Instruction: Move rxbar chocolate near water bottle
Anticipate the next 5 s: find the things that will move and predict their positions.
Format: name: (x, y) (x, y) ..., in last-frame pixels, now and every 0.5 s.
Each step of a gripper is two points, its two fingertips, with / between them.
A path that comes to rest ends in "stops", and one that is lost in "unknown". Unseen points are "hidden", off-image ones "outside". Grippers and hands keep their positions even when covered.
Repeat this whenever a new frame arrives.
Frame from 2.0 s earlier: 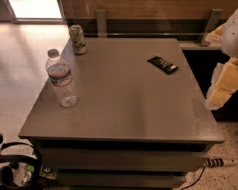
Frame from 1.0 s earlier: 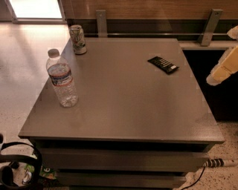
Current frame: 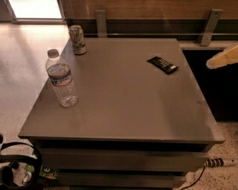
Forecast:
robot gripper: (209, 65)/(237, 33) (204, 62)/(236, 33) (194, 58)/(227, 31) (181, 59)/(212, 35) (171, 65)/(200, 44) (162, 69)/(190, 50) (156, 72)/(182, 55) (155, 72)/(179, 57) (157, 69)/(175, 58) (159, 67)/(171, 60) (162, 65)/(169, 60)

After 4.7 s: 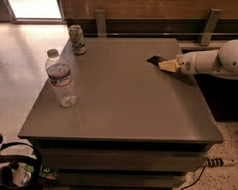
robot gripper: (160, 66)/(170, 60) (163, 64)/(169, 60) stops

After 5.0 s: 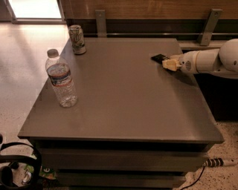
black rxbar chocolate bar: (166, 63) (166, 63) (166, 63) (166, 63) (166, 63) (166, 63) (166, 63) (166, 57) (170, 52) (171, 50) (166, 57)
robot gripper: (163, 63)/(168, 59) (163, 63)/(168, 59) (163, 63)/(168, 59) (163, 63)/(168, 59) (163, 63)/(168, 59) (163, 63)/(168, 59) (163, 63)/(168, 59) (164, 57)/(169, 52) (168, 52)/(173, 47) (170, 51)/(175, 45) (165, 58)/(170, 50)

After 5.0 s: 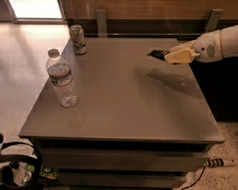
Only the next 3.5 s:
black rxbar chocolate bar: (166, 57) (154, 69) (140, 82) (126, 97) (117, 105) (112, 109) (111, 112) (110, 117)
robot gripper: (165, 58)/(170, 50) (154, 70)/(158, 61) (140, 84)/(145, 74) (125, 99)/(131, 88) (116, 108)/(122, 96) (111, 112)/(118, 99) (109, 115)/(116, 101) (106, 127)/(121, 96)

